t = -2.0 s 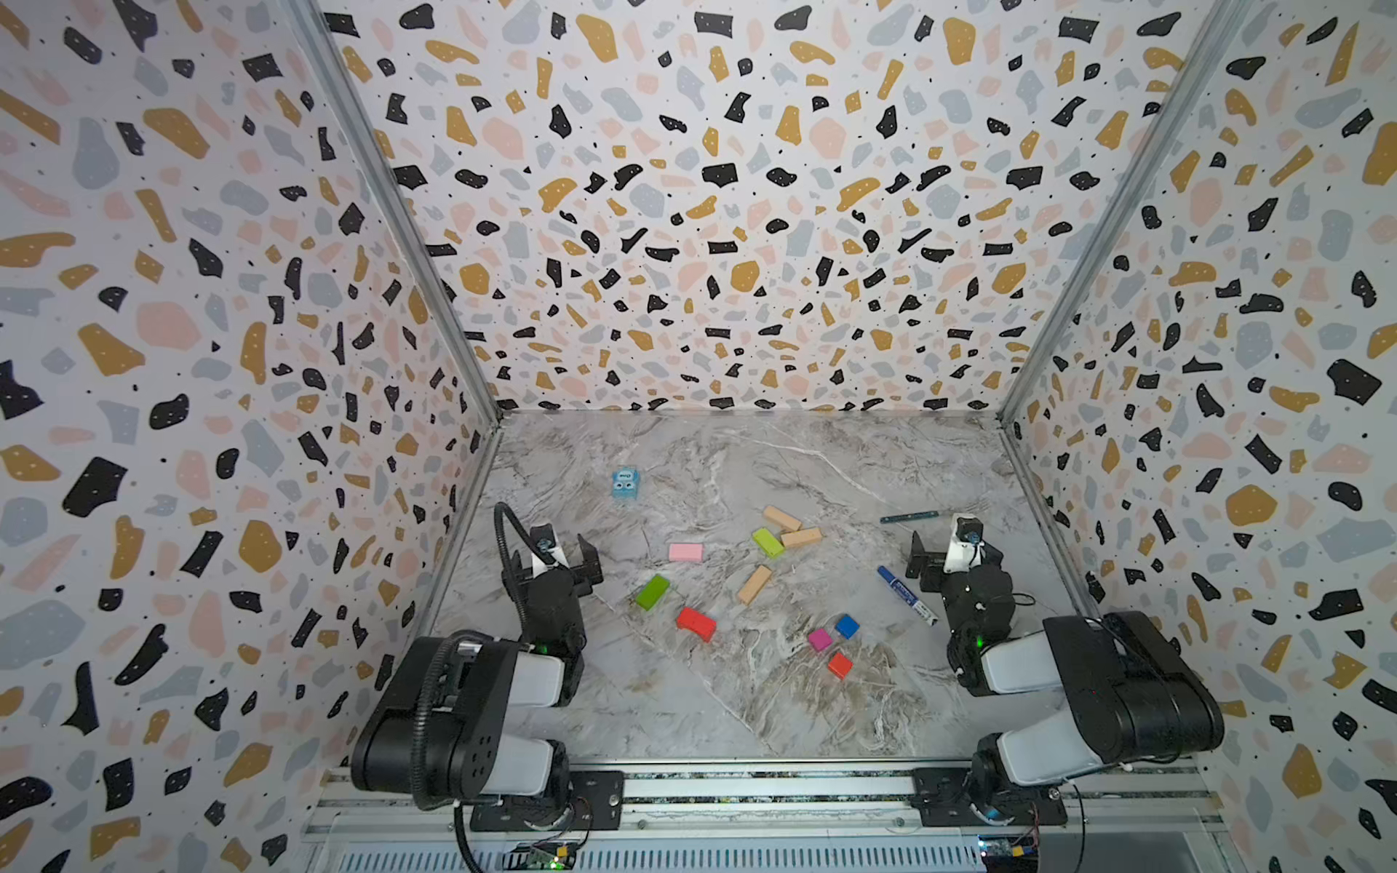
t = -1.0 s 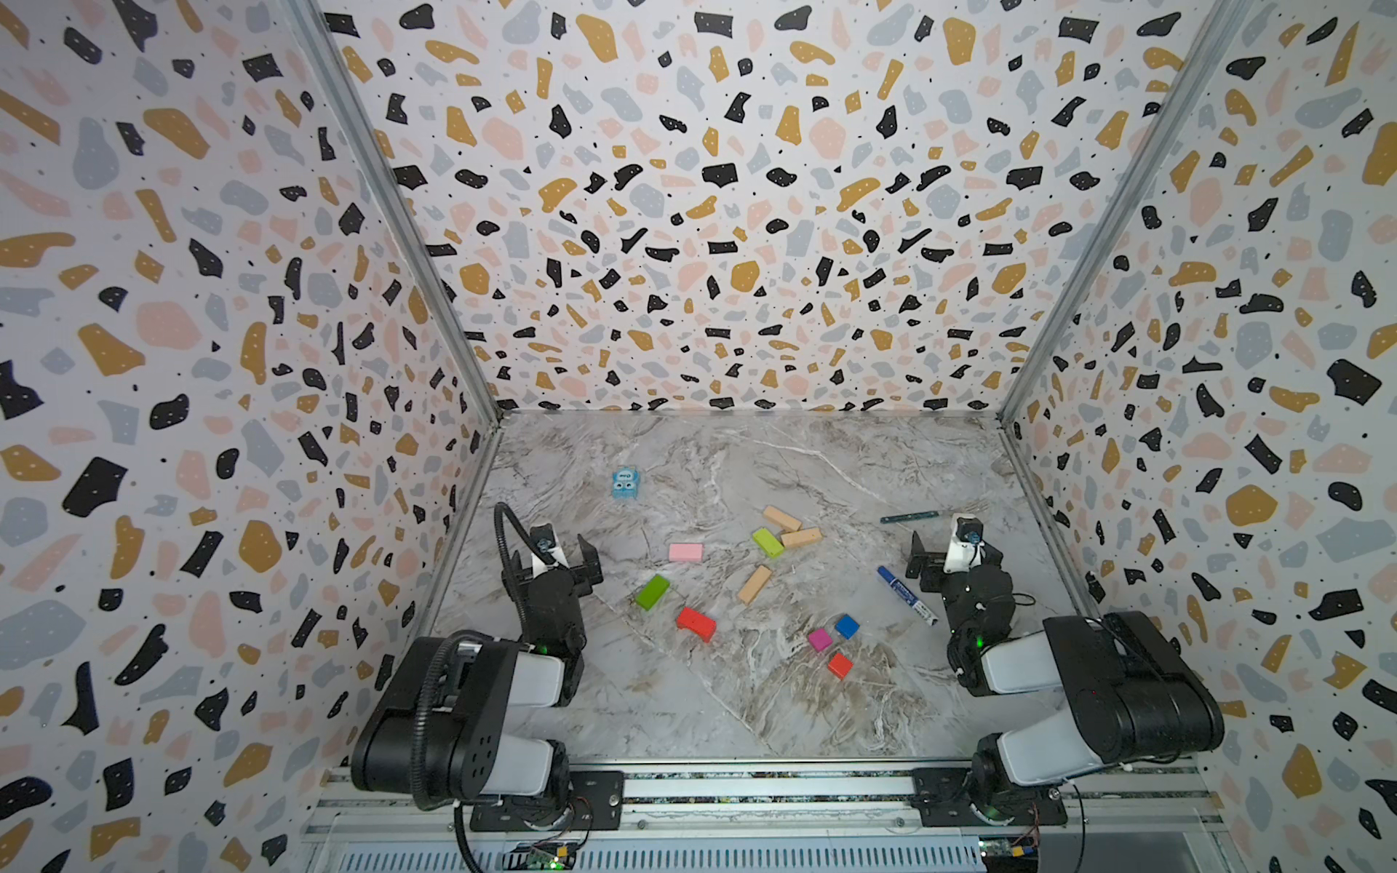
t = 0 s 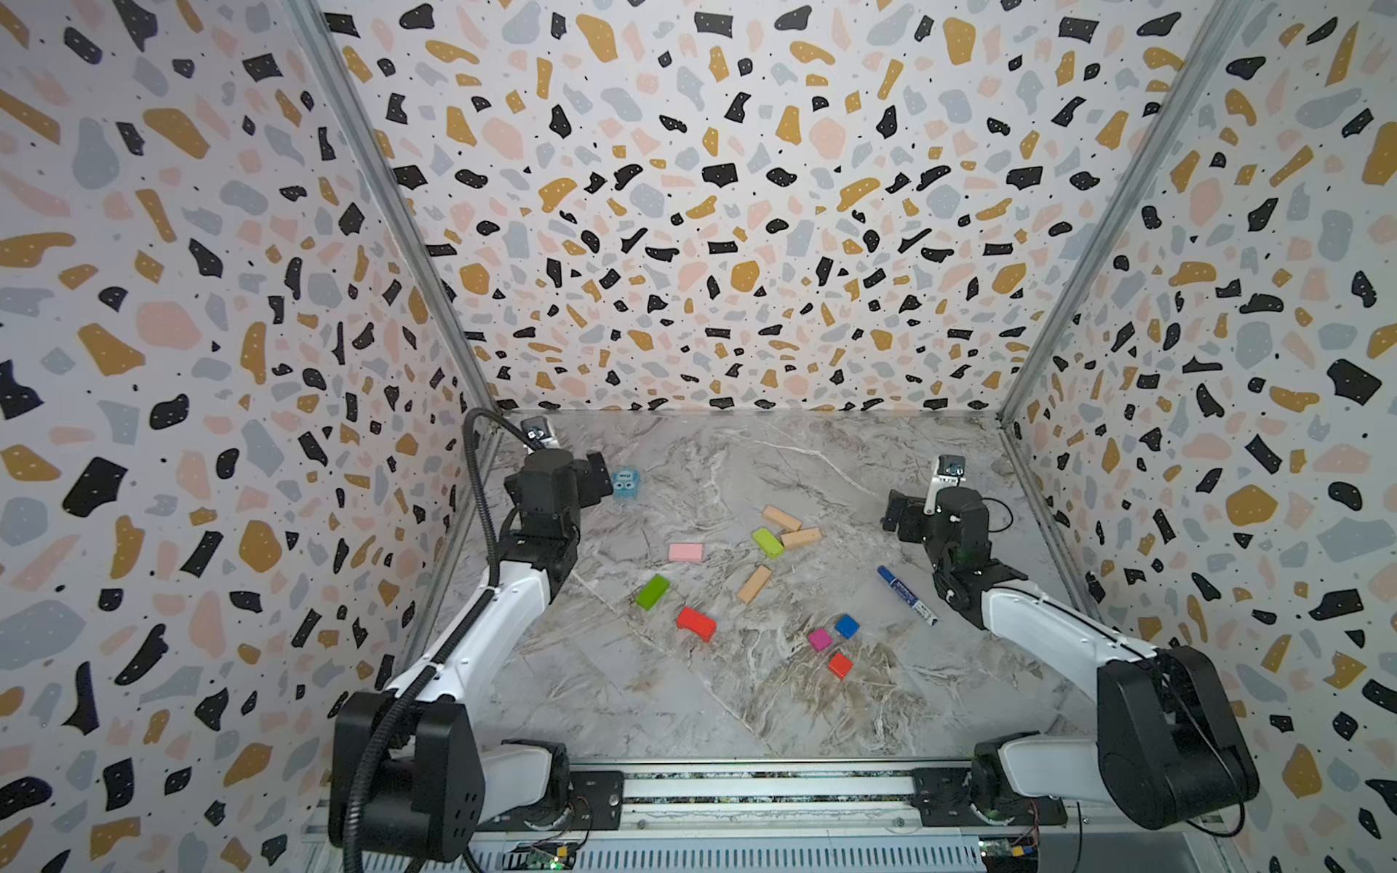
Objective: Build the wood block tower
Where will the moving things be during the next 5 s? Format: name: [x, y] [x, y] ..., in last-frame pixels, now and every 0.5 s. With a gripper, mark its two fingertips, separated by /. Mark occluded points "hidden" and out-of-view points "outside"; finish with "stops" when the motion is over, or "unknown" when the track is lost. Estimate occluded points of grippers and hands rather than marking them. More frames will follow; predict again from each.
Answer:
left gripper: [546, 467]/[598, 454] [644, 538]/[653, 510] [681, 578]/[690, 543] stops
right gripper: [891, 495]/[943, 500] [854, 536]/[876, 552] [829, 546]/[831, 575] [813, 537]/[821, 566] [792, 534]/[820, 554] [780, 538]/[816, 553] [781, 541]/[814, 543] [784, 541]/[814, 541] [788, 541]/[814, 543] [799, 530]/[816, 545] [808, 517]/[816, 541]

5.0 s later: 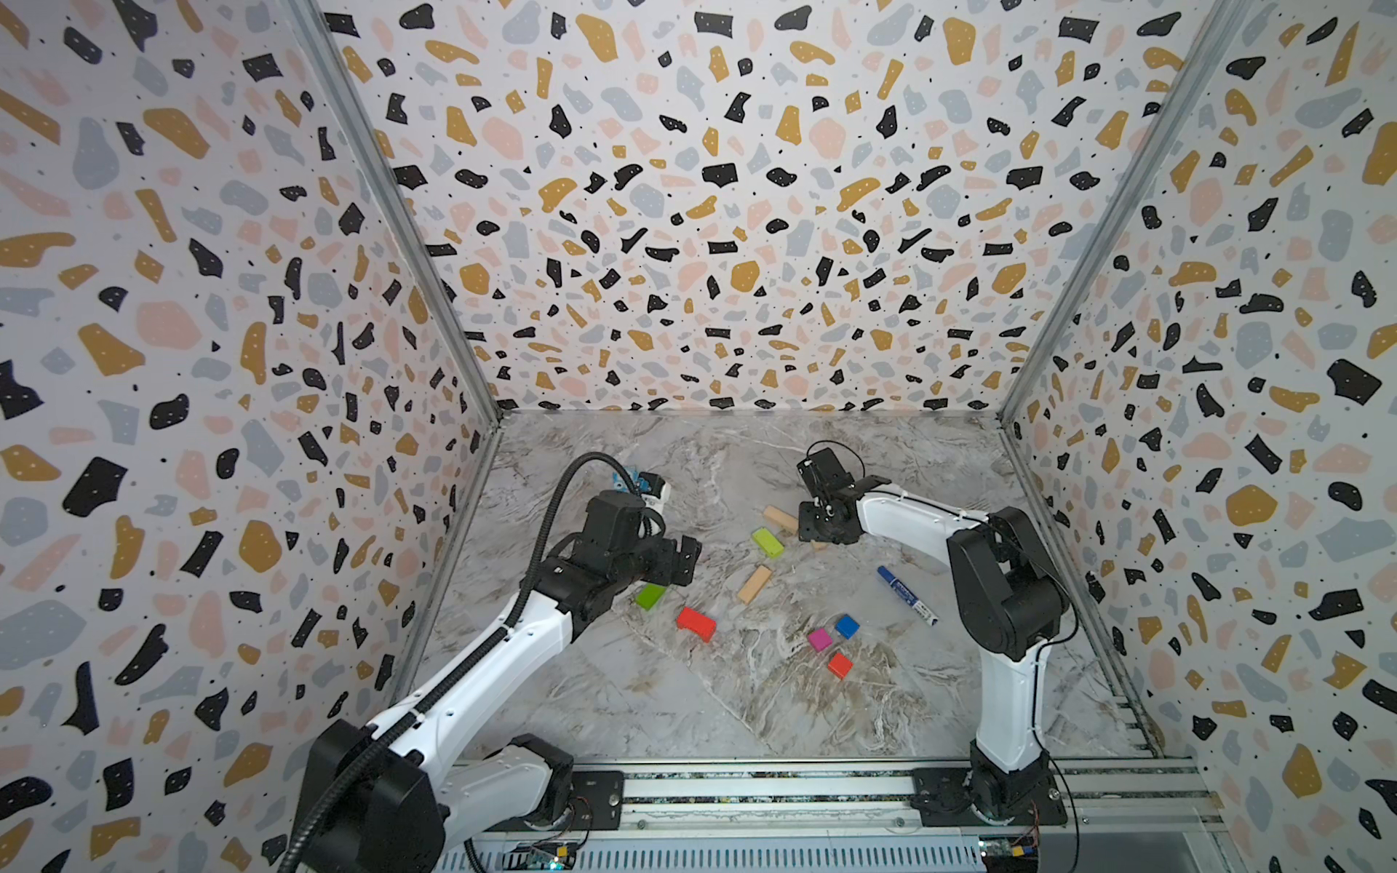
plain wooden block: [816, 539] hidden hidden hidden hidden hidden hidden hidden hidden [784, 589] [784, 589]
left gripper: [688, 583]/[698, 548] [688, 583]/[698, 548] [688, 585]/[698, 550] [692, 587]/[703, 552] [692, 587]/[703, 552] [692, 587]/[703, 552] [692, 589]/[703, 554] [692, 589]/[703, 554] [714, 607]/[727, 574] [742, 609]/[760, 578] [749, 606]/[766, 578]
right gripper: [808, 517]/[816, 541] [806, 519]/[814, 546] [806, 517]/[814, 543] [809, 525]/[813, 553] [792, 570]/[796, 601] [779, 578]/[784, 609] [777, 576]/[783, 607] [775, 574]/[781, 607] [771, 567]/[775, 605] [825, 565]/[830, 598] [824, 566]/[830, 600]

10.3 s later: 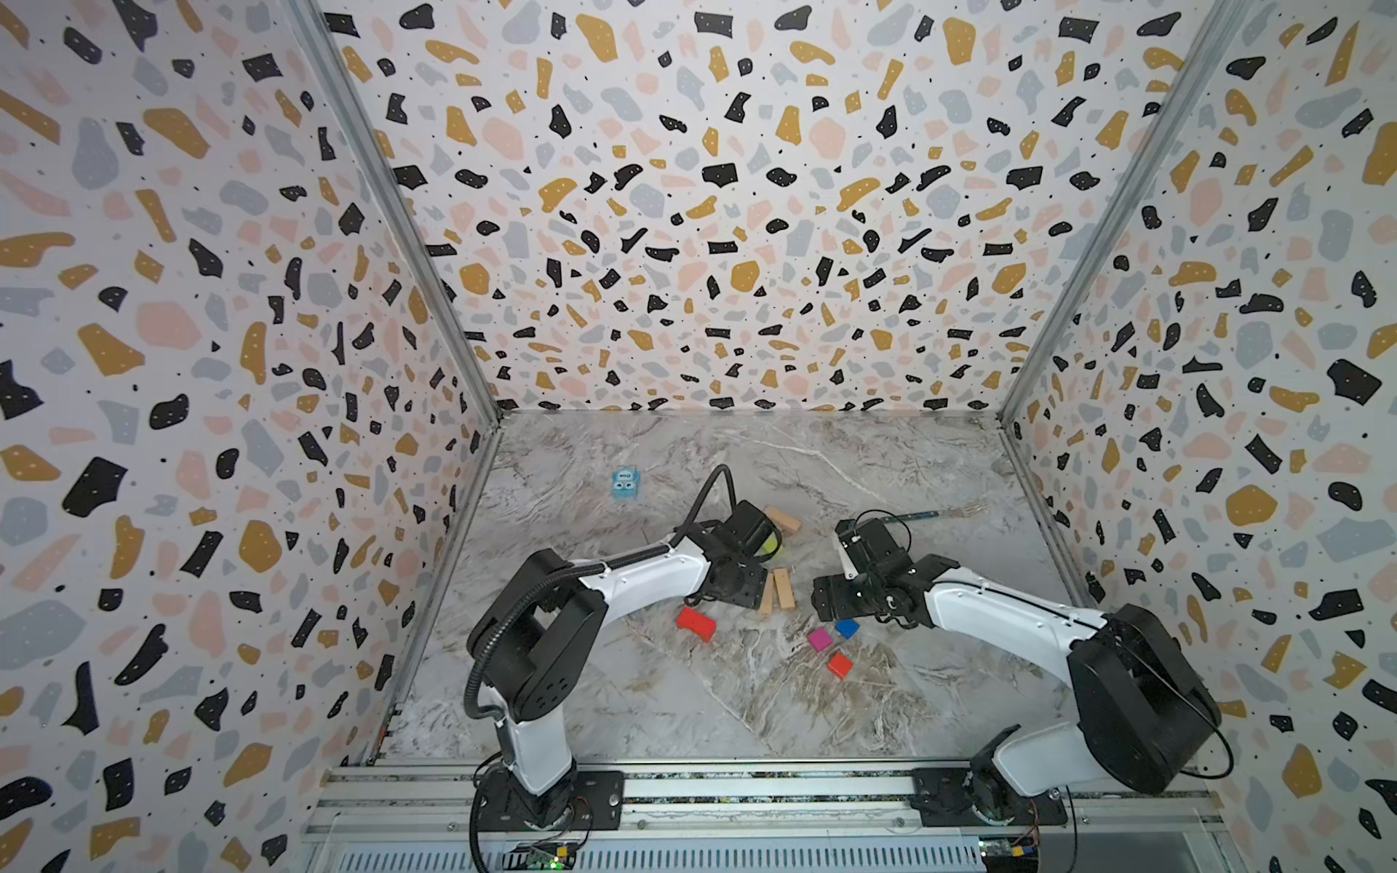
left gripper: [755, 607]/[762, 576] [754, 616]/[762, 584] [749, 618]/[756, 587] [749, 618]/[755, 587] [752, 619]/[758, 587] [757, 617]/[764, 586] [761, 615]/[767, 585] [762, 614]/[768, 583] [762, 611]/[768, 578] [748, 595]/[757, 561] [733, 583]/[745, 547]
right gripper: [816, 585]/[819, 618] [809, 583]/[813, 615] [806, 583]/[810, 615] [799, 584]/[805, 617] [797, 583]/[802, 616] [795, 583]/[801, 615] [794, 583]/[800, 615] [794, 583]/[799, 615] [794, 583]/[799, 615] [788, 560]/[796, 592] [779, 538]/[791, 570]

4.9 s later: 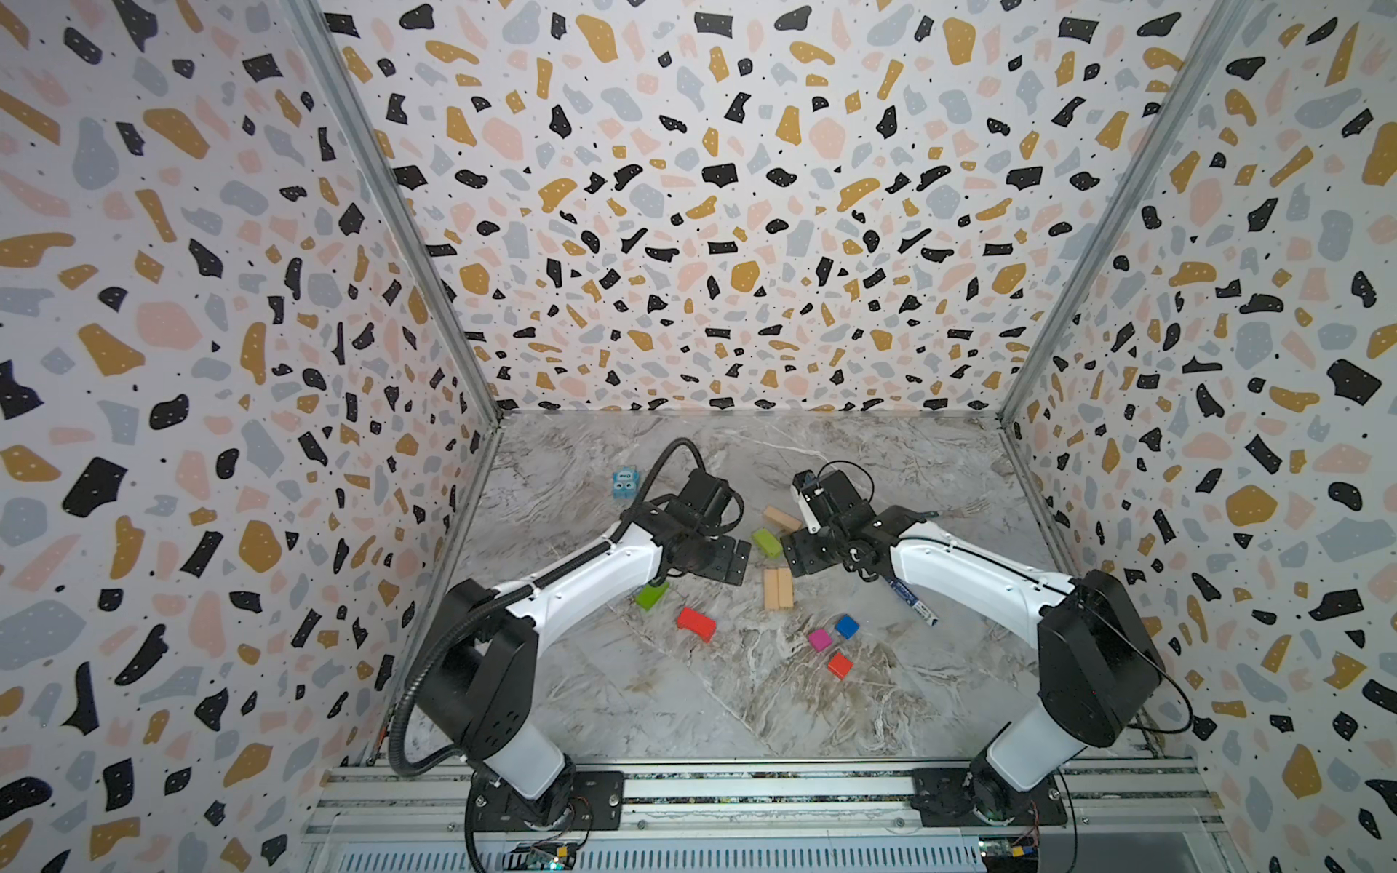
right gripper: [784, 541]/[794, 574] [760, 526]/[775, 552] [763, 520]/[782, 544] [766, 514]/[789, 536] [768, 513]/[791, 534] [774, 511]/[793, 533] [788, 499]/[801, 525] [798, 524]/[806, 553] [806, 559]/[810, 591] [799, 565]/[803, 598] [799, 570]/[801, 601]

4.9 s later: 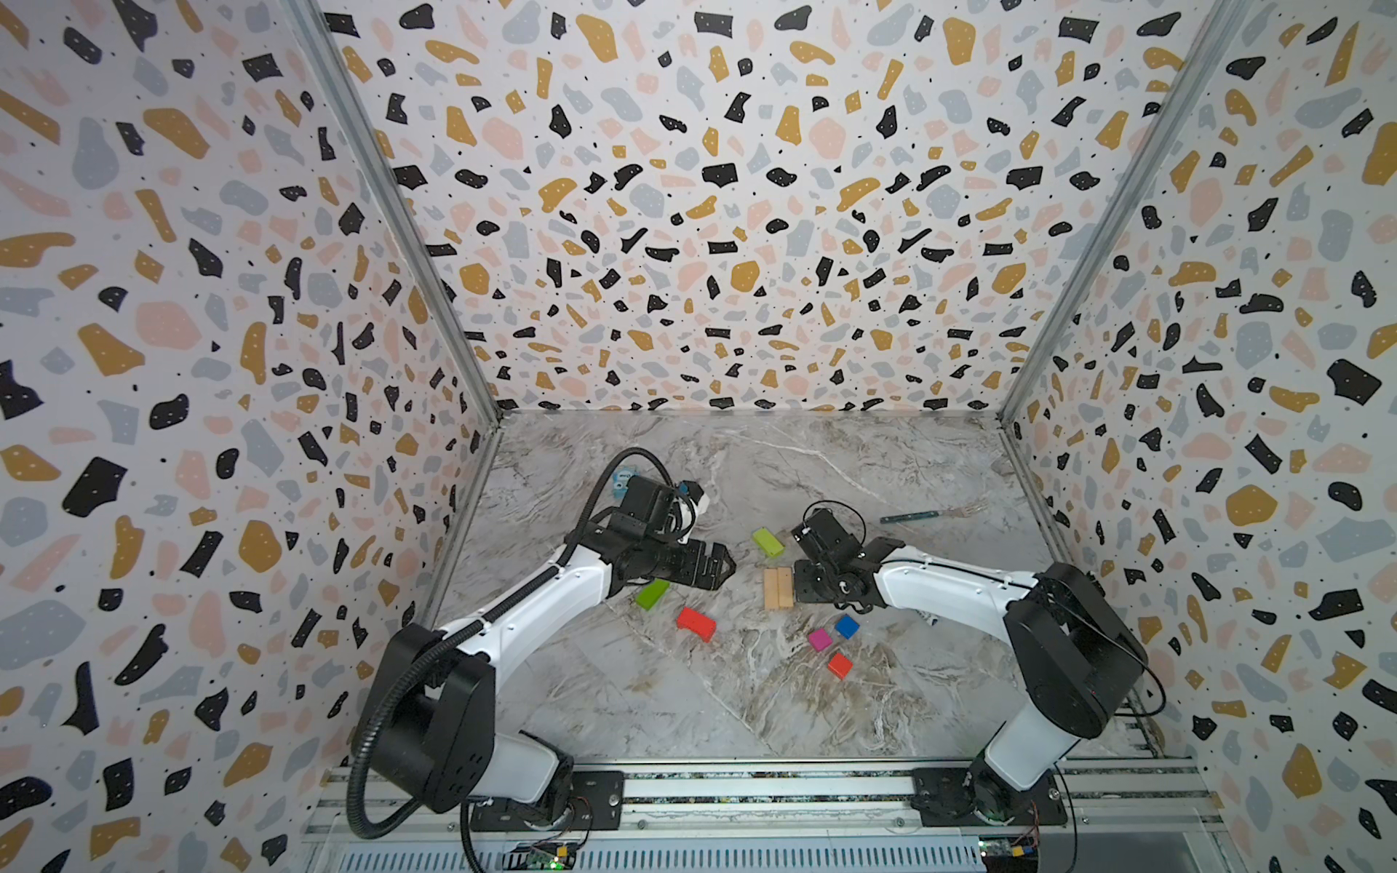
left gripper: [718, 587]/[733, 561] [718, 587]/[733, 561] [718, 587]/[733, 561] [718, 588]/[733, 561] [720, 592]/[732, 563] [738, 601]/[747, 568] [749, 607]/[758, 574] [756, 607]/[762, 576] stops

